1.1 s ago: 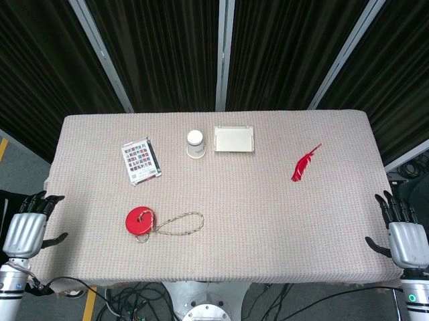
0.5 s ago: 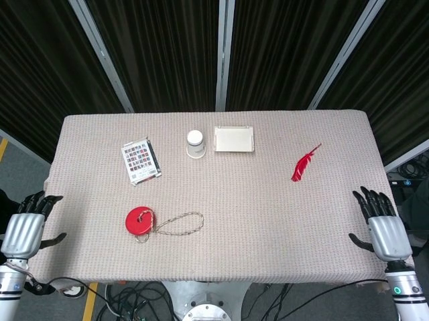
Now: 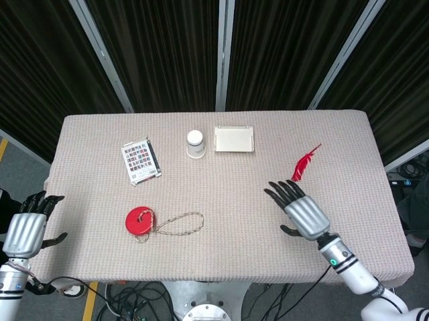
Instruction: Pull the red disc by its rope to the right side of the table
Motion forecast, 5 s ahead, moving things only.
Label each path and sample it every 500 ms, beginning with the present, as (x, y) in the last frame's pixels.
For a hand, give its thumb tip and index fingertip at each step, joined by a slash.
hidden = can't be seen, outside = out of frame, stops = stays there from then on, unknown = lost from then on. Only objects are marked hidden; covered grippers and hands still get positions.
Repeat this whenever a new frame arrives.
red disc: (140, 221) (140, 221) (140, 221) (140, 221) (140, 221) (140, 221) (140, 221) (146, 219) (204, 218) (269, 216) (300, 214)
braided rope loop: (171, 225) (171, 225) (171, 225) (171, 225) (173, 226) (173, 226) (172, 224) (180, 222) (247, 219) (319, 212) (339, 205)
left robot hand: (67, 233)/(64, 197) (64, 234)/(61, 197) (62, 234)/(58, 198) (61, 235)/(56, 198) (60, 235)/(56, 199) (60, 235)/(56, 199) (60, 235)/(56, 199) (60, 235)/(56, 199) (63, 235)/(59, 199) (65, 236)/(62, 200) (67, 237)/(64, 200)
right robot hand: (280, 226)/(264, 189) (232, 238)/(206, 209) (216, 242)/(188, 217) (213, 243)/(186, 219) (211, 241)/(186, 219) (208, 235)/(184, 215) (205, 228)/(197, 224) (214, 223)/(210, 221) (285, 218)/(283, 215) (367, 206)/(364, 202) (377, 196)/(375, 188)

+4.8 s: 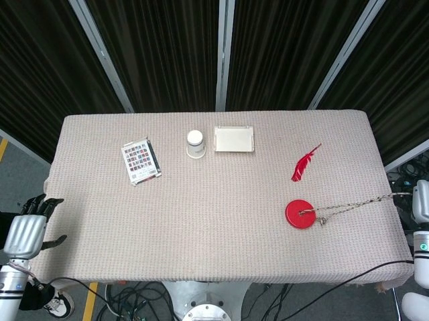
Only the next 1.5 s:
braided rope loop: (353, 206) (319, 203) (307, 201) (296, 197)
right robot hand: (412, 199)/(410, 193) (325, 191)/(321, 180) (297, 209)/(294, 195) (312, 218)/(311, 178)

